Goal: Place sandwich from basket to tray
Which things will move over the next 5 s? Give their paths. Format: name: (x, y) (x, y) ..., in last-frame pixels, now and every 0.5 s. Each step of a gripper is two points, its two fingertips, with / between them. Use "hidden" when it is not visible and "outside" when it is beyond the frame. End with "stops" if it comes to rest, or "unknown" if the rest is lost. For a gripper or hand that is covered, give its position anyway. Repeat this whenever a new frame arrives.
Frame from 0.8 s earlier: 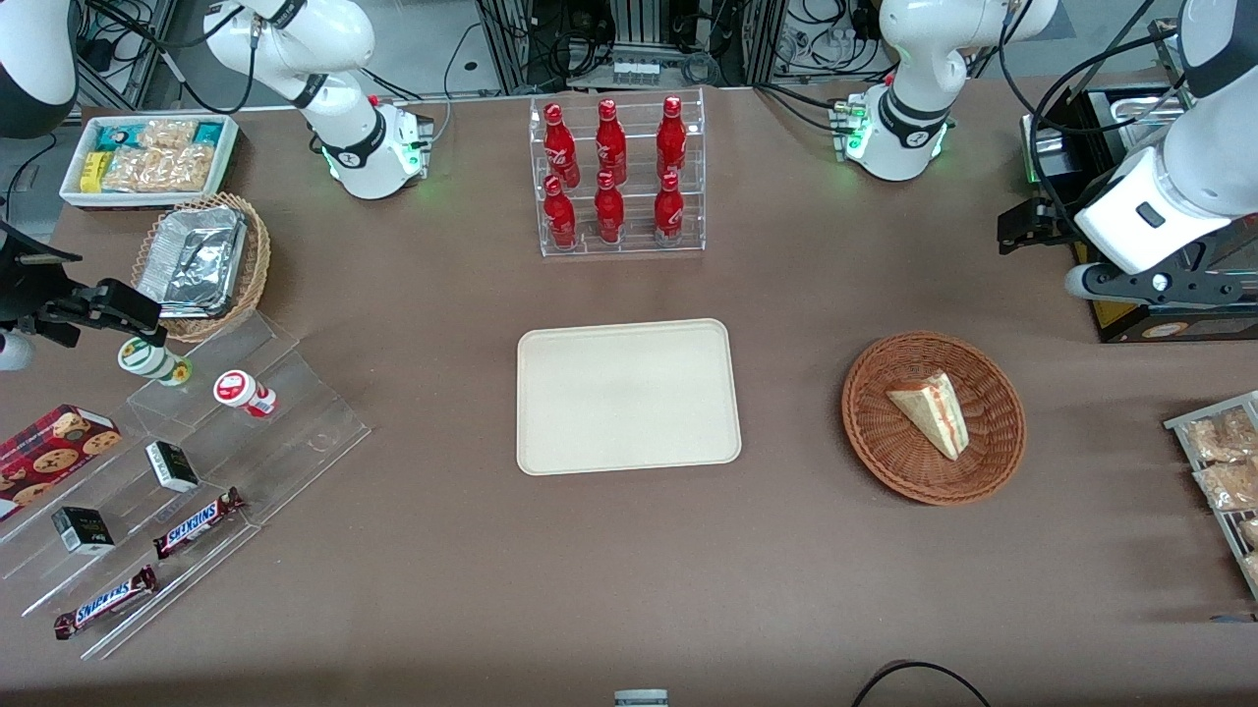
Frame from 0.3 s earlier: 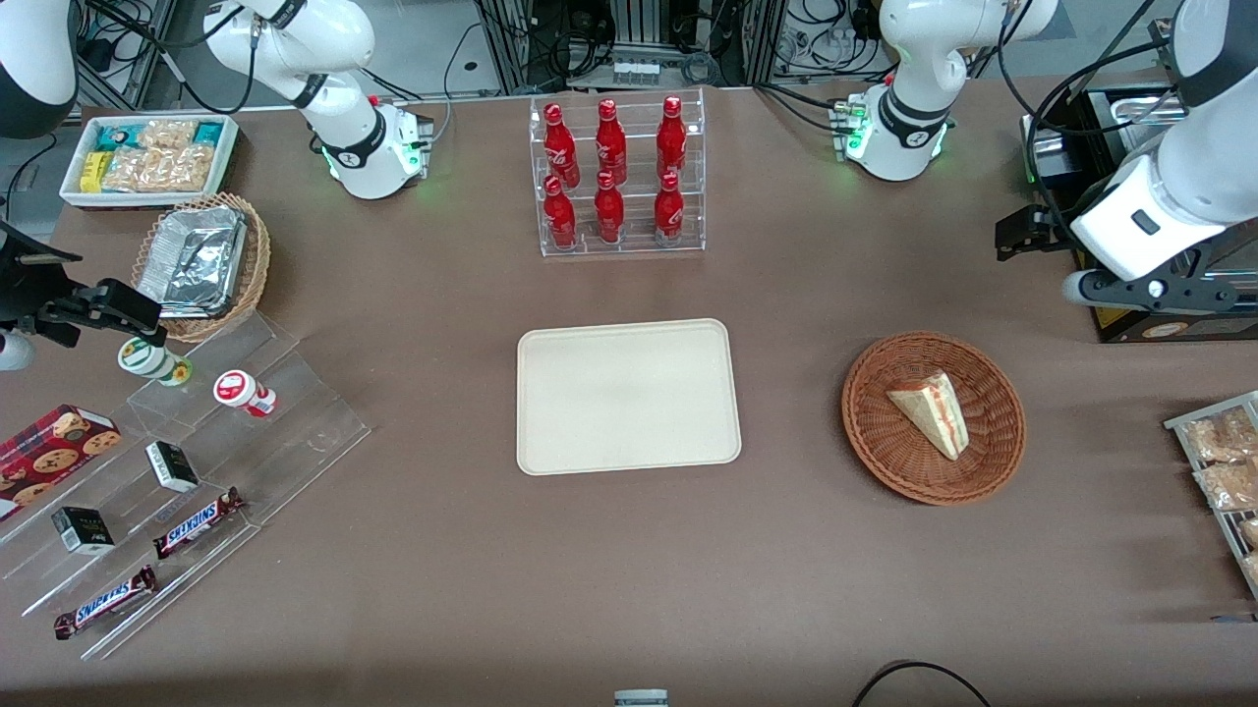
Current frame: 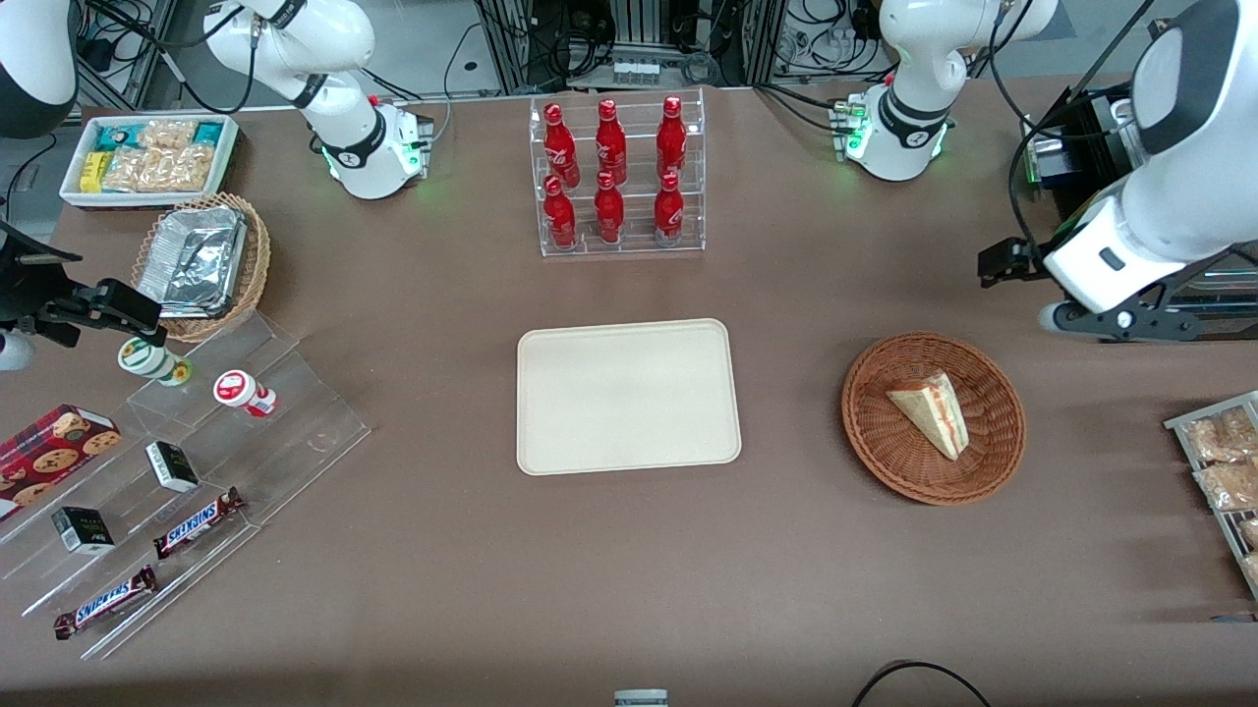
triangular sandwich: (934, 410) (934, 410) (934, 410) (934, 410) (934, 410) (934, 410) (935, 409) (935, 407) (928, 402) (858, 399) (748, 398)
gripper: (986, 281)/(1062, 287) (953, 333)/(1021, 339) (939, 370)/(1000, 372) (930, 395)/(982, 375) (930, 413)/(967, 378) (922, 407)/(957, 372) (912, 410)/(944, 378) (921, 400)/(934, 388) (931, 388)/(939, 382) (849, 372)/(859, 367) (736, 365)/(745, 361)

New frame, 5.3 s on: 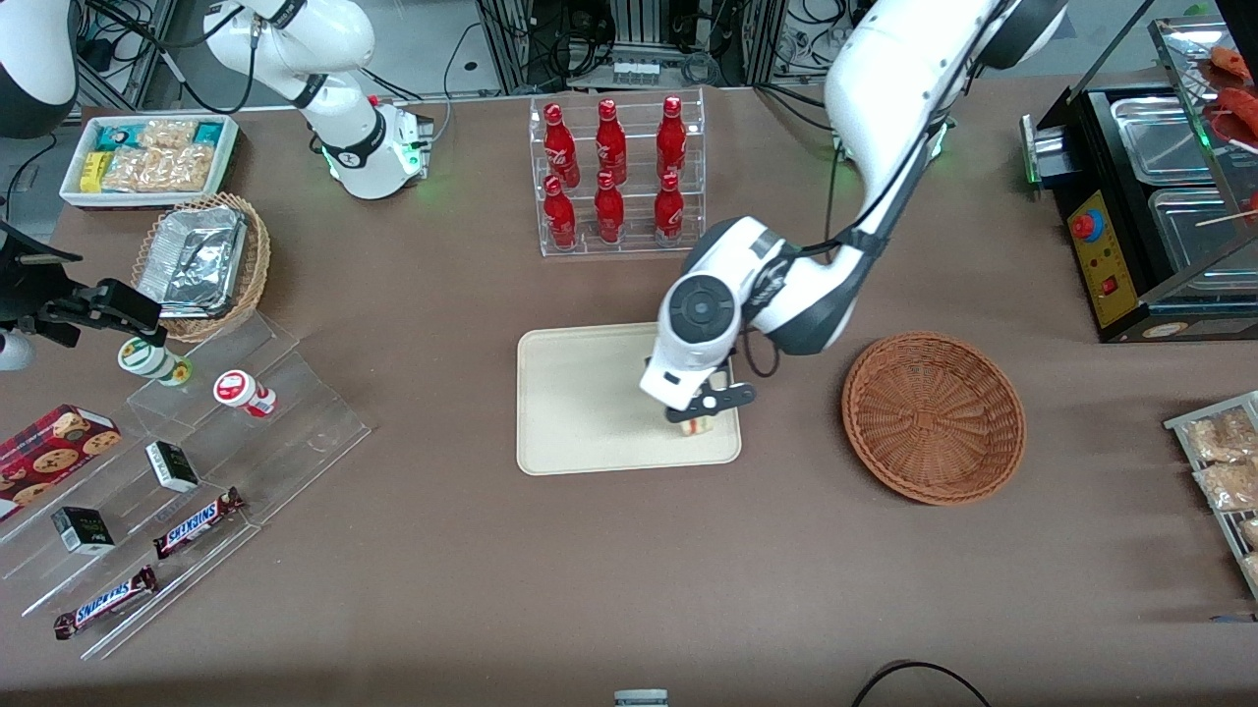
triangular sandwich: (690, 397) (640, 402) (627, 403) stops
gripper: (683, 369)/(693, 366) (632, 378)/(641, 376) (620, 381)/(629, 379) (622, 380)/(631, 378) (610, 383)/(639, 375) (598, 367)/(653, 352) (625, 359)/(685, 343) (709, 379)/(772, 367) (854, 356)/(923, 355) (959, 299)/(1032, 304) (995, 245)/(1072, 250)

